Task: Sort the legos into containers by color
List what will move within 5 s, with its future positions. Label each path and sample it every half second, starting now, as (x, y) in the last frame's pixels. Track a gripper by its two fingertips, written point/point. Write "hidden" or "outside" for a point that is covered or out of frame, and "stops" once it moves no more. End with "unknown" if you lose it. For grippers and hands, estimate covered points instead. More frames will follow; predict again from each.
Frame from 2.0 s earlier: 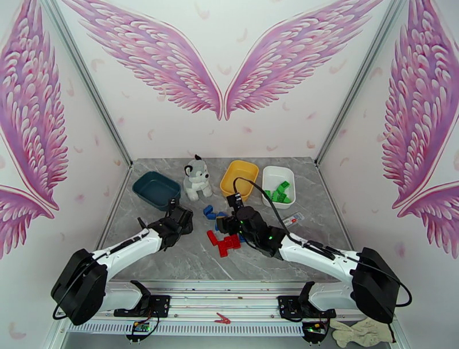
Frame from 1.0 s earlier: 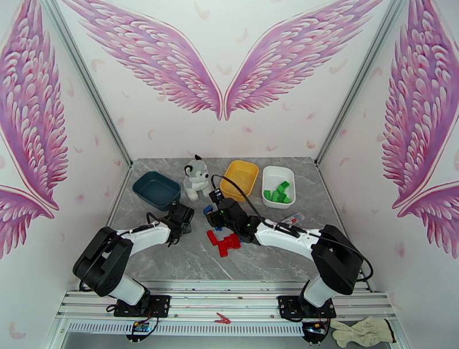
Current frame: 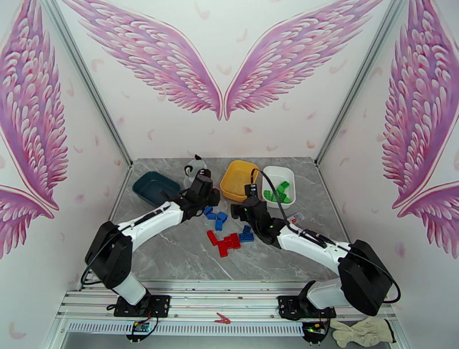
left gripper: (214, 200)/(218, 202) (233, 191)/(239, 192) (237, 197)/(243, 199) (194, 218)/(199, 223) (176, 223)/(184, 226) (176, 217)/(184, 221) (175, 212)/(183, 215) (175, 207)/(183, 210) (176, 207)/(182, 210) (183, 216)/(189, 219) (203, 205)/(208, 208)
right gripper: (232, 206)/(232, 217) (240, 203)/(240, 214) (242, 205)/(242, 215) (228, 211)/(229, 222) (210, 218)/(213, 229) (210, 218)/(213, 229) (211, 218)/(214, 229) (211, 218)/(214, 229) (211, 218)/(214, 229) (214, 211)/(217, 222) (226, 208)/(227, 219)

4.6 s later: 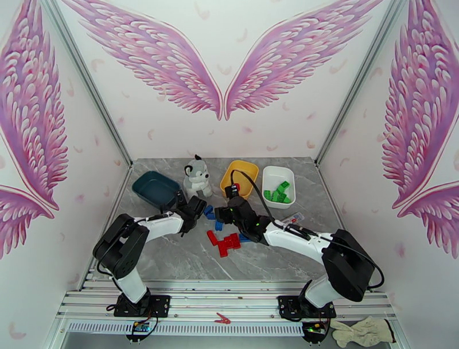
long red lego brick: (212, 238) (212, 238) (212, 238) (212, 238) (212, 238) (212, 238) hidden hidden (217, 229) (230, 207) (239, 191)
left gripper: (185, 218)/(191, 221) (207, 202)/(213, 204) (229, 185)/(235, 187) (226, 191)/(232, 194) (206, 211)/(212, 217) (186, 225)/(193, 233) (174, 227)/(181, 235) (174, 225)/(181, 233) (180, 219)/(187, 228) (193, 210)/(199, 218) (208, 207)/(212, 216)
right gripper: (215, 210)/(217, 220) (229, 208)/(230, 219) (242, 205)/(242, 217) (239, 210)/(239, 221) (224, 219)/(225, 230) (211, 228)/(214, 239) (204, 236)/(211, 243) (206, 240)/(215, 241) (213, 231)/(220, 231) (226, 208)/(233, 208) (234, 187)/(241, 187)

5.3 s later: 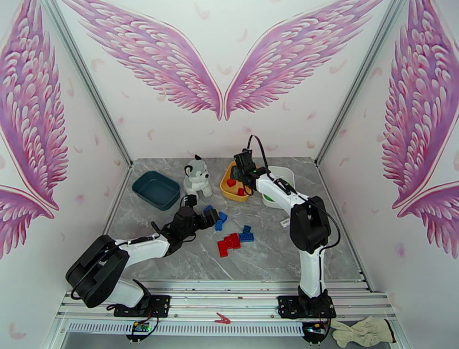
left gripper: (214, 210)/(218, 219) (204, 213)/(208, 223) (200, 216)/(204, 225) (195, 218)/(199, 228) (192, 221)/(196, 230) (194, 221)/(198, 230) (200, 215)/(204, 224) (210, 208)/(214, 217) (212, 209)/(216, 218) (207, 215)/(210, 224) (199, 222)/(203, 231)
right gripper: (233, 178)/(242, 180) (226, 192)/(230, 200) (222, 218)/(228, 223) (217, 244)/(225, 247) (214, 263)/(223, 264) (215, 257)/(224, 258) (221, 245)/(228, 245) (231, 211)/(238, 211) (232, 188)/(239, 189) (229, 204)/(237, 206) (229, 236)/(237, 238)

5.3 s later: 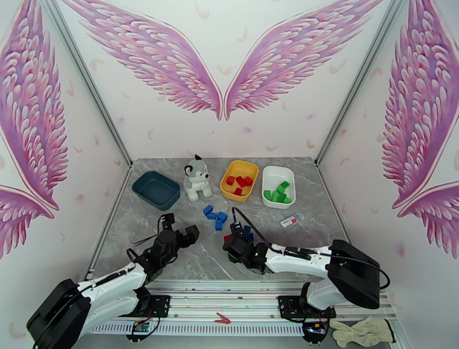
small red lego brick: (227, 241) (227, 241) (225, 238) (221, 234) (216, 231) (214, 230) (214, 230) (214, 230) (214, 230) hidden hidden
left gripper: (195, 225)/(199, 235) (201, 225)/(204, 235) (203, 224)/(205, 233) (203, 224)/(206, 234) (204, 225)/(207, 234) (206, 223)/(209, 232) (214, 210)/(217, 220) (226, 192)/(228, 202) (215, 202)/(217, 212) (203, 211)/(206, 221) (192, 220)/(195, 229)
right gripper: (229, 256)/(237, 257) (230, 252)/(238, 253) (228, 247)/(237, 248) (227, 242)/(235, 242) (223, 237)/(232, 237) (224, 233)/(231, 233) (234, 225)/(241, 225) (241, 191)/(248, 191) (233, 184)/(242, 186) (223, 203)/(231, 204) (213, 222)/(221, 223)

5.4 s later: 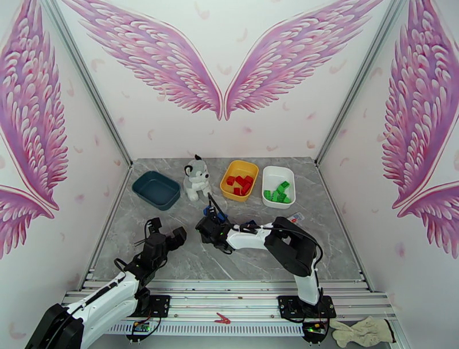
left gripper: (182, 227)/(186, 236) (192, 223)/(195, 233) (202, 218)/(205, 227) (214, 203)/(217, 213) (219, 198)/(222, 208) (211, 209)/(213, 219) (204, 219)/(207, 229) (205, 223)/(207, 233) (205, 227)/(208, 236) (192, 216)/(196, 225) (179, 205)/(184, 213)
right gripper: (204, 237)/(213, 238) (210, 235)/(218, 236) (217, 228)/(225, 229) (228, 199)/(236, 201) (235, 187)/(242, 190) (237, 203)/(241, 209) (238, 217)/(241, 226) (239, 226)/(244, 231) (239, 235)/(247, 236) (221, 227)/(227, 231) (203, 219)/(207, 225)

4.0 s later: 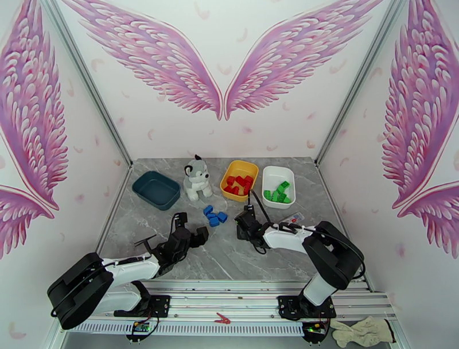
long blue lego brick: hidden hidden hidden (186, 213) (167, 202) (161, 198) stops
left gripper: (205, 227)/(208, 236) (192, 216)/(196, 225) (179, 205)/(184, 213) (159, 197)/(166, 203) (144, 201)/(153, 207) (144, 210)/(153, 215) (147, 215)/(155, 220) (171, 224)/(176, 232) (197, 233)/(202, 240) (214, 231)/(221, 234) (215, 227)/(222, 230)
right gripper: (239, 235)/(247, 236) (221, 227)/(227, 231) (203, 219)/(207, 225) (181, 208)/(184, 215) (161, 194)/(164, 201) (154, 189)/(156, 199) (157, 197)/(160, 208) (193, 216)/(197, 226) (221, 223)/(223, 235) (230, 229)/(233, 241) (234, 230)/(236, 242)

